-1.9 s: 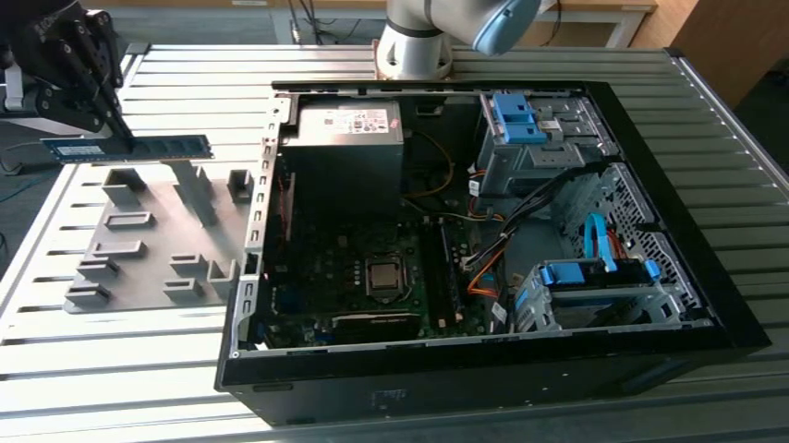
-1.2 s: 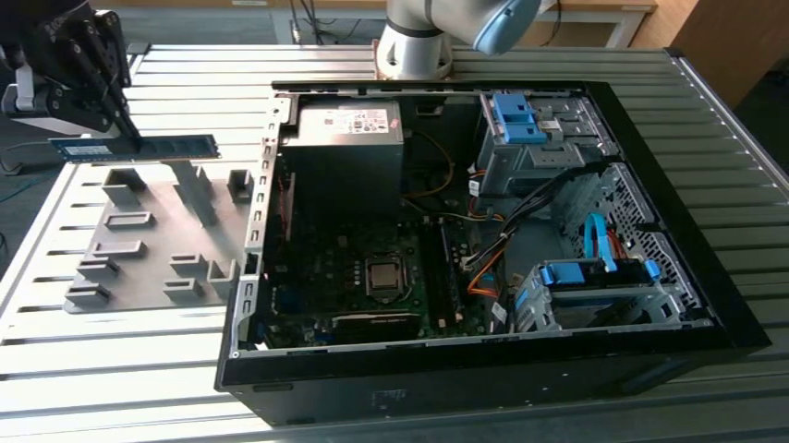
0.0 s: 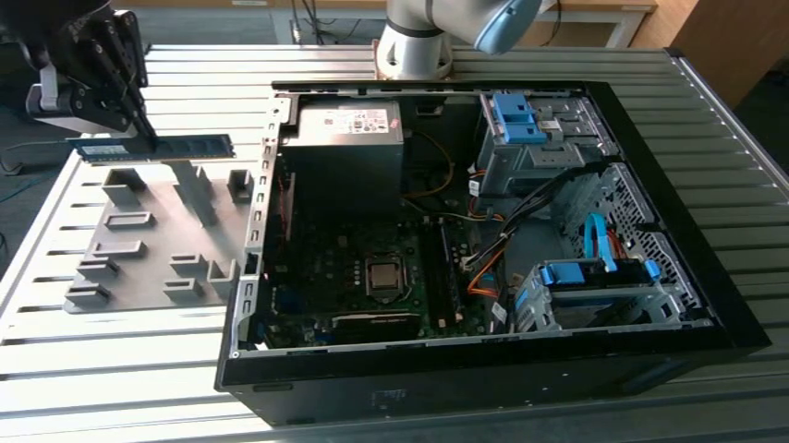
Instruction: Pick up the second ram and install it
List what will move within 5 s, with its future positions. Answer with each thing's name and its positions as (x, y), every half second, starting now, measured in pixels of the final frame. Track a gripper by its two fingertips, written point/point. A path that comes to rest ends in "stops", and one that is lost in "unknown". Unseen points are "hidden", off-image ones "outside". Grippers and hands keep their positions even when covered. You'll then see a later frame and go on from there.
blue RAM stick: (152, 148) (160, 148) (166, 148) (175, 148) (185, 147) (196, 146) (208, 146) (222, 146) (234, 146) (247, 145) (258, 145)
gripper: (149, 150)/(148, 153) (156, 150)/(155, 153) (163, 150)/(162, 153) (170, 150)/(169, 153) (179, 150)/(178, 153) (191, 149)/(190, 152) (203, 149)/(202, 152) (215, 149)/(214, 152) (228, 149)/(227, 152) (240, 148)/(239, 151) (252, 148)/(251, 151)

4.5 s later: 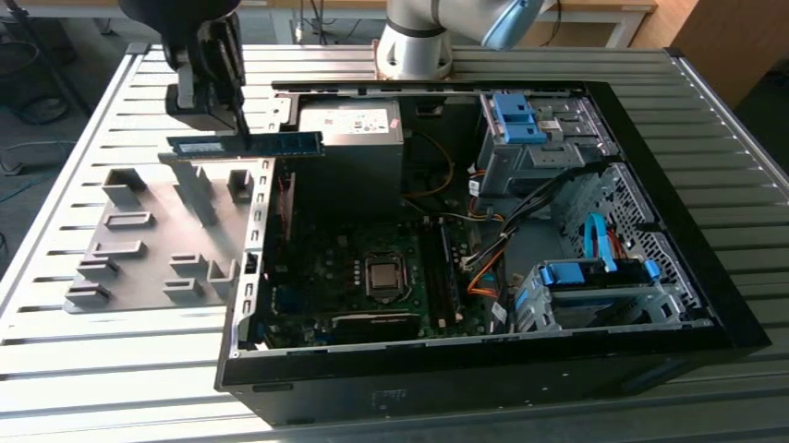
blue RAM stick: (247, 145) (258, 145) (269, 145) (280, 145) (286, 145) (290, 145) (294, 144) (299, 144) (302, 144) stops
gripper: (240, 148)/(239, 151) (252, 148)/(251, 151) (262, 148)/(262, 151) (273, 148)/(273, 151) (282, 148)/(282, 150) (289, 147)/(289, 150) (293, 147)/(292, 150) (294, 147)/(293, 150) (295, 147)/(295, 150) stops

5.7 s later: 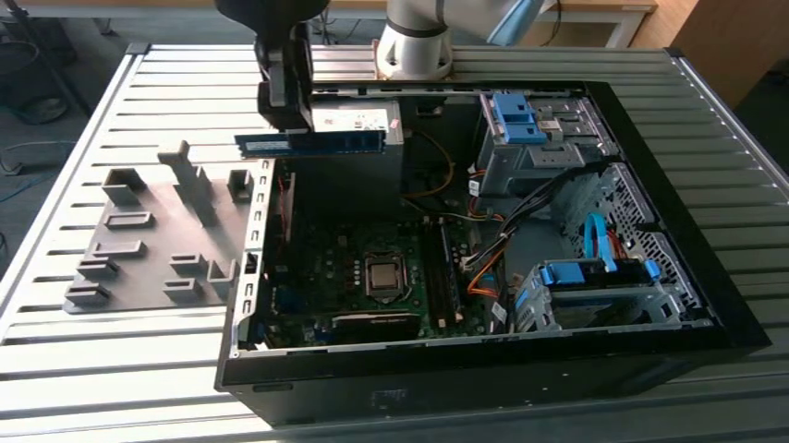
blue RAM stick: (311, 144) (318, 144) (325, 144) (334, 144) (348, 143) (360, 143) (374, 143) (388, 142) (399, 141) stops
gripper: (304, 147)/(304, 150) (308, 147)/(308, 150) (315, 147)/(315, 150) (326, 147)/(326, 150) (340, 146)/(340, 149) (353, 146)/(353, 149) (367, 146)/(367, 149) (380, 146)/(380, 148) (391, 145)/(392, 148) stops

